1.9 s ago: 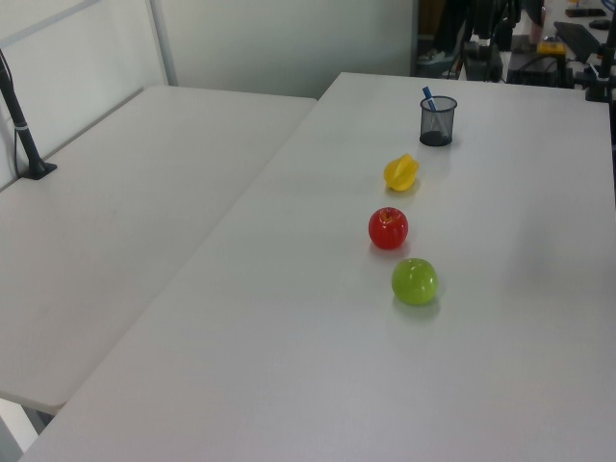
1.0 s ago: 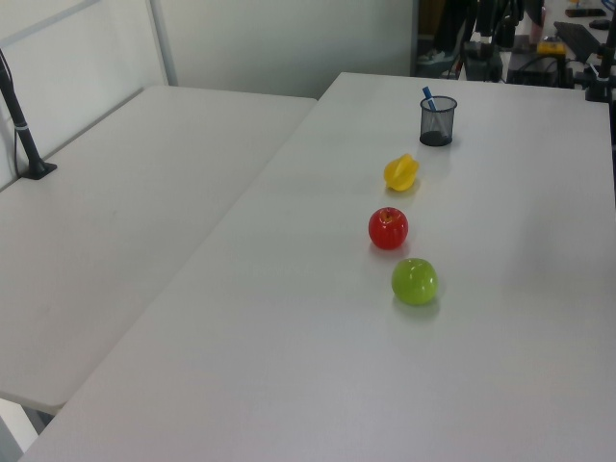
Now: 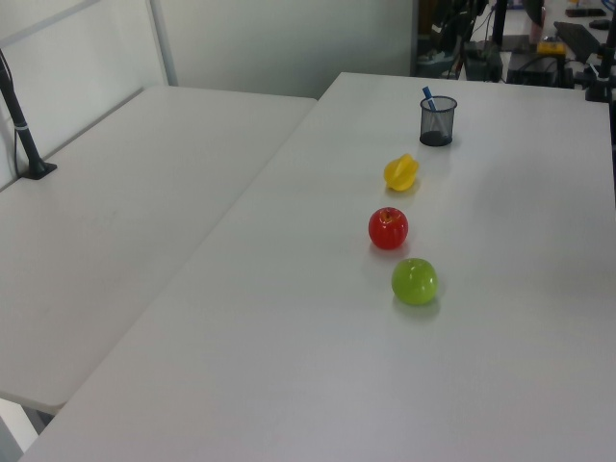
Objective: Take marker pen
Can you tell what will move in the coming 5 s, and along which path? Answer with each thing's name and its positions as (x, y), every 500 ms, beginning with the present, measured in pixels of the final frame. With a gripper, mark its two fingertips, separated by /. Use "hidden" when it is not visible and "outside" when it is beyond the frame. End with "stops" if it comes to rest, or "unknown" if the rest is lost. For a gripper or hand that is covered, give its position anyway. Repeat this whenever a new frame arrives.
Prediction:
gripper: (456, 34)/(431, 41) (441, 37)/(416, 46) (432, 50)/(409, 64) (431, 61)/(411, 79) (440, 66)/(420, 83) (434, 74)/(416, 90) (428, 78)/(416, 88) (426, 80)/(415, 90) (424, 87)/(413, 97) stops

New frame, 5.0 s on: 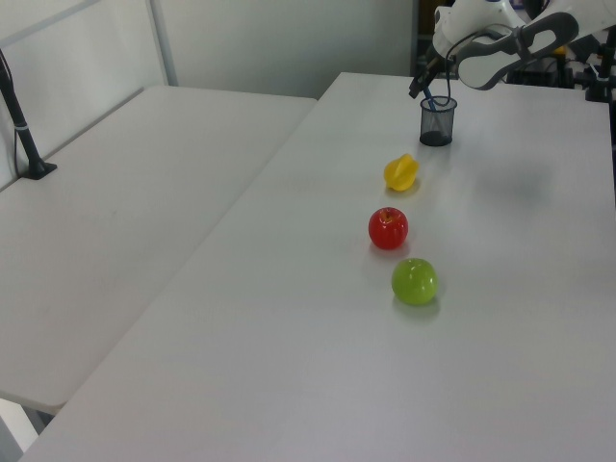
blue and white marker pen: (436, 112) (436, 112) (436, 112) (436, 112) (436, 112) (437, 112) (437, 110) (437, 107) (437, 100) (436, 85) (437, 68)
gripper: (424, 85)/(413, 95) (430, 73)/(416, 83) (433, 84)/(417, 92) (430, 87)/(420, 92) (429, 88)/(421, 92) (428, 89)/(422, 92) (428, 88)/(423, 91) (428, 83)/(423, 86) (429, 75)/(424, 78) (430, 59)/(425, 61) (431, 30)/(425, 32)

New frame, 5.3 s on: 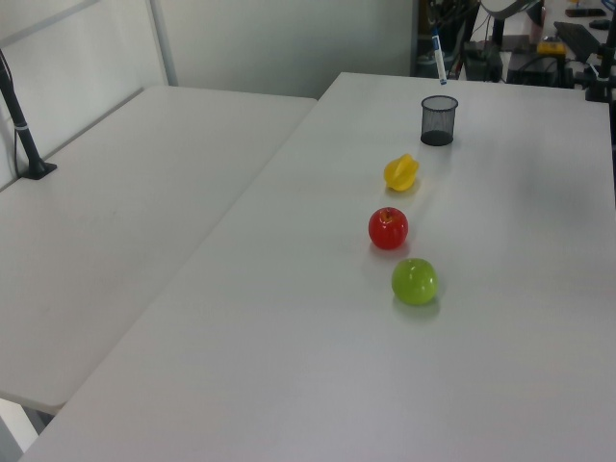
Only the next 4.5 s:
blue and white marker pen: (439, 58) (450, 77) (477, 104) (498, 145) (496, 193) (483, 225) (482, 231) stops
gripper: (434, 27)/(428, 28) (439, 51)/(433, 52) (452, 80)/(448, 82) (465, 133)/(462, 136) (459, 190)/(456, 194) (453, 214)/(450, 219) (455, 210)/(445, 225) (446, 168)/(428, 188) (467, 97)/(445, 112) (488, 66)/(467, 79)

